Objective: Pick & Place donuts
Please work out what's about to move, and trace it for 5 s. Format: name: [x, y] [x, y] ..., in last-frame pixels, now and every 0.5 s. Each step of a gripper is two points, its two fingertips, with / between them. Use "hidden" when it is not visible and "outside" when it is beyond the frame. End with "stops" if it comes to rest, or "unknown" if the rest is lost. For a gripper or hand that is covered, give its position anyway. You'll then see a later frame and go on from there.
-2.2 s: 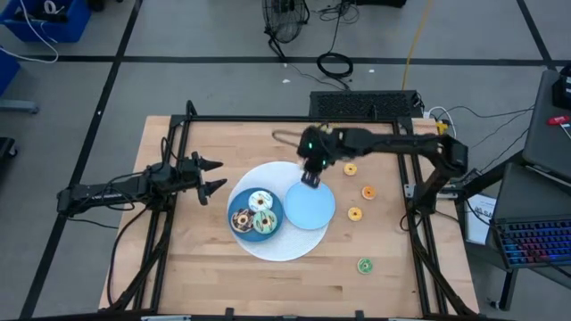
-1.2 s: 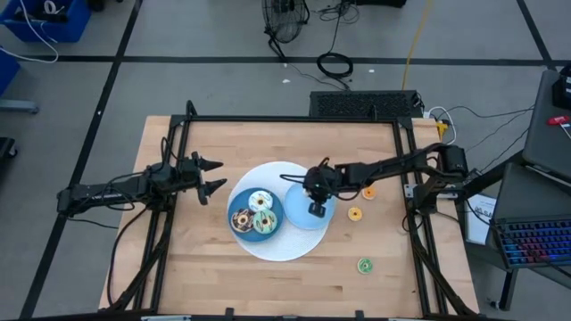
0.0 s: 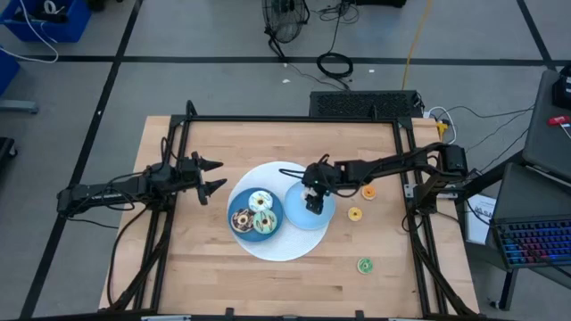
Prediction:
small yellow donut: hidden hidden hidden hidden hidden hidden hidden [337, 166] [322, 167] [309, 175] [308, 189]
robot's right gripper: [304, 198]/[309, 184] [332, 177]/[339, 164] [340, 172]/[349, 161] [339, 177]/[348, 166] [339, 179]/[348, 169] [341, 177]/[348, 169] [344, 172]/[344, 171] [338, 169]/[338, 169] [322, 174]/[322, 174] [308, 176]/[308, 176] [315, 195]/[315, 195]

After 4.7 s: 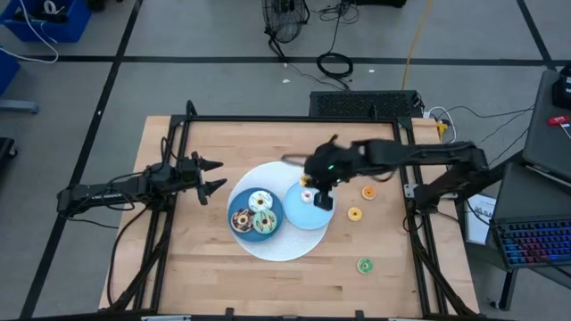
small yellow donut: [305, 180] [310, 194] hidden hidden [319, 209] stops
small orange donut: [368, 193] [368, 193] [368, 193] [368, 193] [368, 193] hidden hidden hidden hidden hidden [323, 175]
robot's right gripper: [308, 185]/[308, 185] [321, 197]/[321, 197] [320, 200]/[321, 199] [320, 202]/[321, 196] [340, 203]/[343, 192] [357, 196]/[362, 187] [360, 195]/[367, 188] [360, 198]/[367, 191] [361, 200]/[367, 193] [363, 193]/[363, 192] [330, 175]/[330, 175]

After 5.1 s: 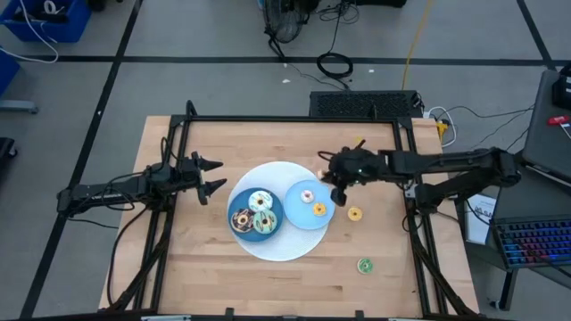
small orange donut: [323, 175] hidden hidden hidden hidden hidden hidden [307, 201] hidden hidden hidden
robot's right gripper: [321, 177]/[321, 177] [316, 197]/[316, 197] [320, 195]/[320, 195] [321, 199]/[322, 194] [317, 202]/[320, 190] [317, 208]/[321, 197] [315, 207]/[320, 197] [305, 216]/[306, 209] [306, 222]/[307, 216] [313, 200]/[313, 200] [316, 207]/[315, 201]

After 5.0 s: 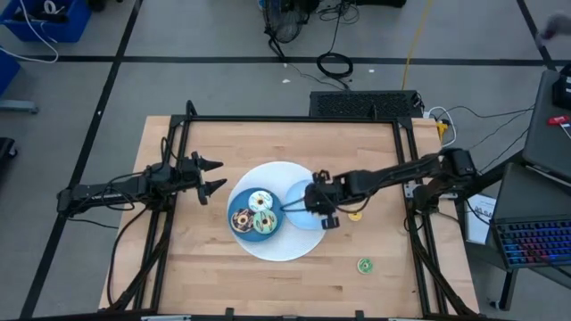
small pink donut: hidden [307, 196] hidden hidden [308, 193] [308, 193] [309, 193] [320, 187] [324, 185] stops
small yellow donut: hidden hidden hidden hidden [318, 204] [320, 204] [323, 202] [334, 195] [338, 192] [338, 192] hidden
small orange donut: hidden hidden hidden hidden [317, 192] hidden hidden hidden [319, 191] [334, 179] [318, 200]
light blue plate: [310, 204] [309, 204] [310, 204] [310, 202] [311, 200] [312, 200] [313, 199] [323, 192] [327, 190] stops
robot's right gripper: [316, 207]/[315, 201] [316, 219]/[316, 203] [319, 207]/[322, 195] [318, 217]/[320, 208] [308, 212]/[310, 205] [317, 204]/[319, 197] [323, 196]/[327, 189] [332, 188]/[338, 181] [334, 170]/[340, 162] [328, 181]/[332, 175] [318, 206]/[316, 200]

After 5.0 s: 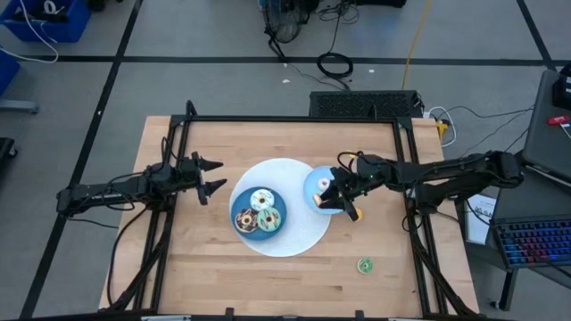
small pink donut: [324, 185] [324, 185] [324, 185] [324, 185] [324, 185] [314, 177] stops
small yellow donut: hidden [338, 192] [338, 192] [338, 192] [338, 192] [326, 187] stops
small orange donut: [318, 200] hidden hidden hidden hidden [340, 200] [337, 187] [333, 187] [330, 187] [327, 186] [324, 186]
small yellow donut: [355, 214] [355, 214] [355, 214] [355, 214] [354, 214] [341, 217] stops
light blue plate: [327, 190] [327, 190] [327, 190] [327, 190] [327, 190] [316, 184] stops
robot's right gripper: [318, 205]/[317, 200] [340, 181]/[347, 169] [377, 207]/[386, 202] [377, 209]/[384, 206] [357, 210]/[363, 207] [333, 208]/[334, 204] [334, 188]/[337, 183] [339, 183]/[342, 180] [325, 186]/[329, 182] [321, 191]/[321, 185] [322, 191]/[321, 184]

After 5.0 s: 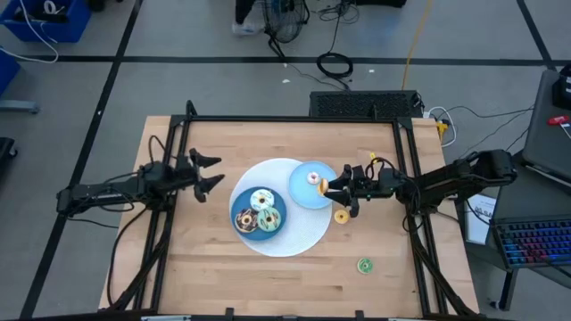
small orange donut: [324, 185] [324, 183] [319, 186] [313, 186] [314, 203] [315, 213] [316, 215] [314, 217] [307, 217] [303, 178] [306, 182]
robot's left gripper: [223, 160]/[226, 175] [222, 157]/[224, 171] [221, 150]/[228, 161] [239, 167]/[241, 182] [290, 184]/[288, 203] [320, 201]/[312, 221] [320, 204]/[314, 221] [318, 212]/[315, 219] [308, 222]/[307, 223] [303, 177]/[303, 177] [303, 179]/[302, 180]
robot's right gripper: [322, 191]/[322, 184] [322, 190]/[322, 182] [317, 195]/[317, 186] [310, 197]/[310, 187] [315, 214]/[312, 205] [320, 225]/[315, 216] [320, 224]/[315, 215] [320, 224]/[315, 215] [319, 224]/[314, 215] [315, 197]/[314, 188] [317, 194]/[316, 185]

